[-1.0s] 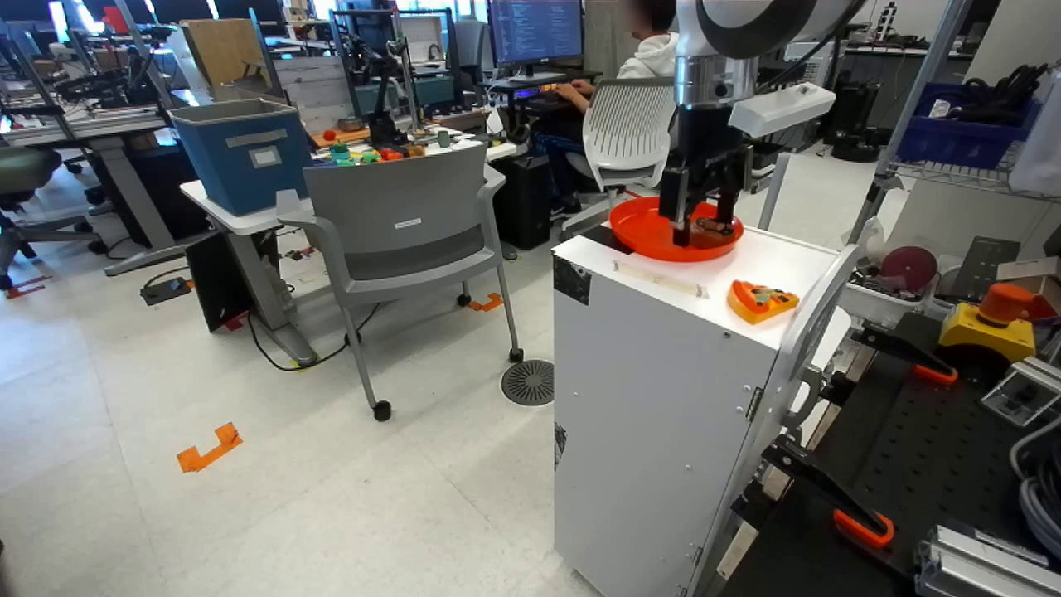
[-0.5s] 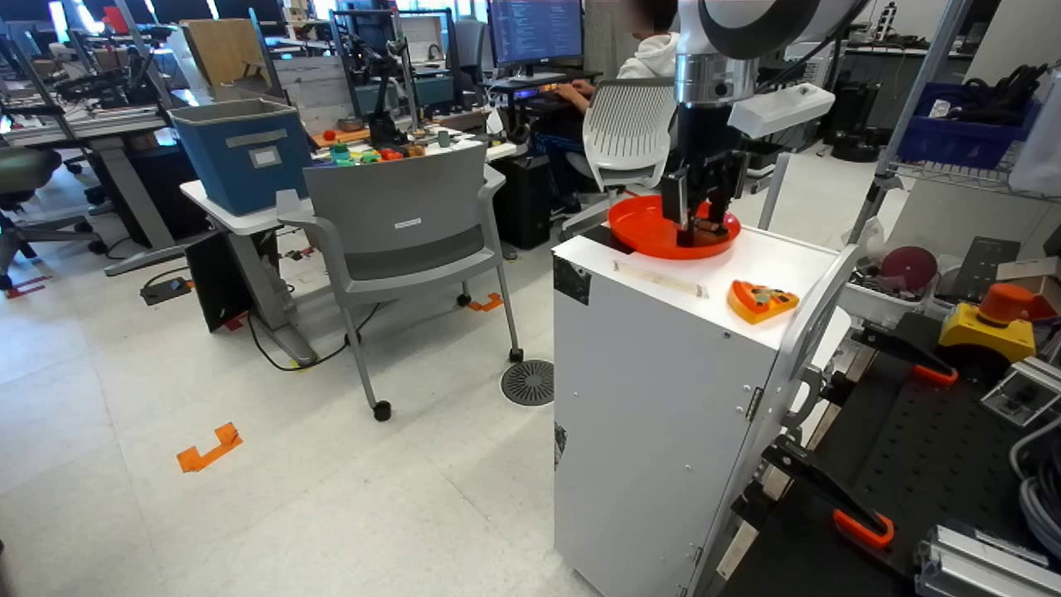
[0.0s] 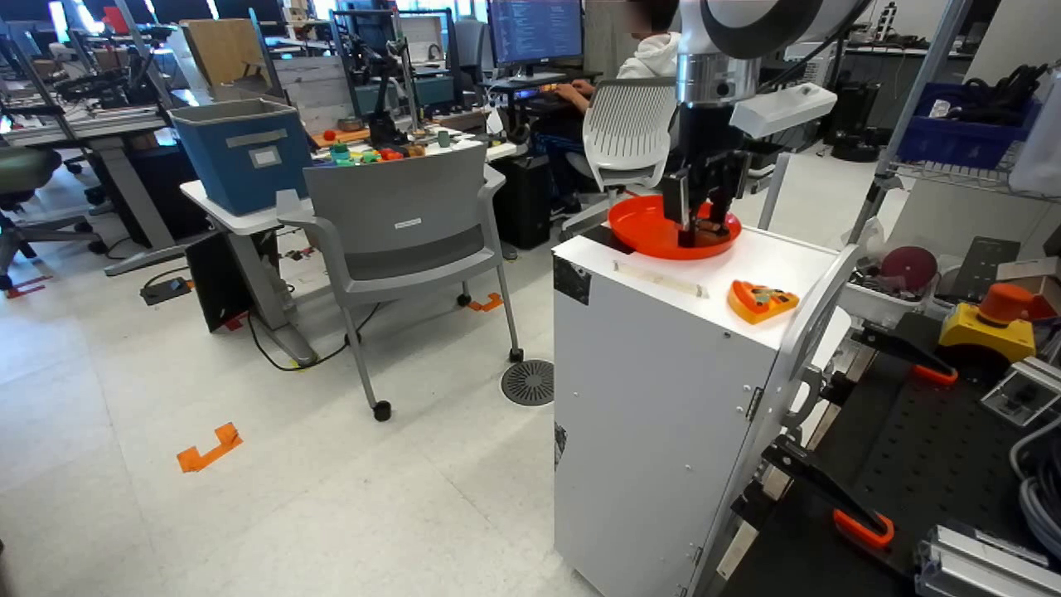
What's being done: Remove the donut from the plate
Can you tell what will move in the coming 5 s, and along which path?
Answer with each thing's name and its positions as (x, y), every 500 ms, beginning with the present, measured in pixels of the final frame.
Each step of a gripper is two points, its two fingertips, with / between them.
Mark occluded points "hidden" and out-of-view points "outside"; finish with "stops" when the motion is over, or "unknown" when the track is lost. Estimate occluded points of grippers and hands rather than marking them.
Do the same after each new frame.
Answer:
chocolate toy donut: (706, 234) (714, 222) (723, 211) (731, 208) (746, 216) (758, 221) (767, 228) (773, 236) (779, 245) stops
gripper: (714, 232)/(687, 246) (718, 223)/(690, 236) (731, 206)/(699, 219) (740, 204)/(706, 216) (754, 213)/(720, 226) (767, 218)/(733, 233) (776, 223)/(743, 239) (778, 232)/(746, 250) (782, 224)/(736, 250) (780, 222)/(733, 248) (781, 203)/(732, 227)

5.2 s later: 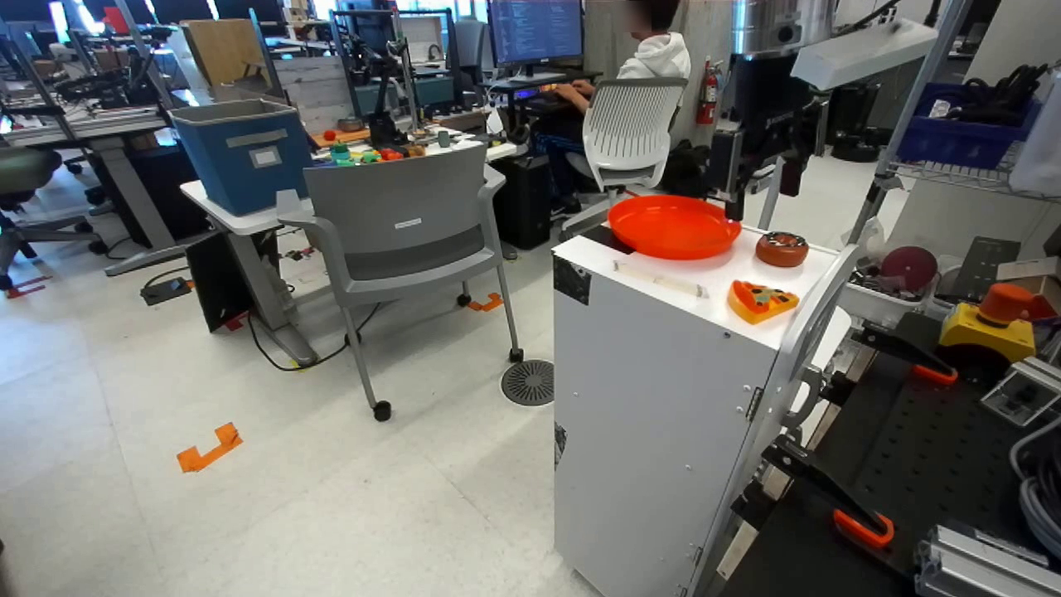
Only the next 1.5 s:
gripper: (786, 195)/(735, 219) (812, 186)/(757, 207) (842, 176)/(785, 198) (843, 177)/(785, 198)

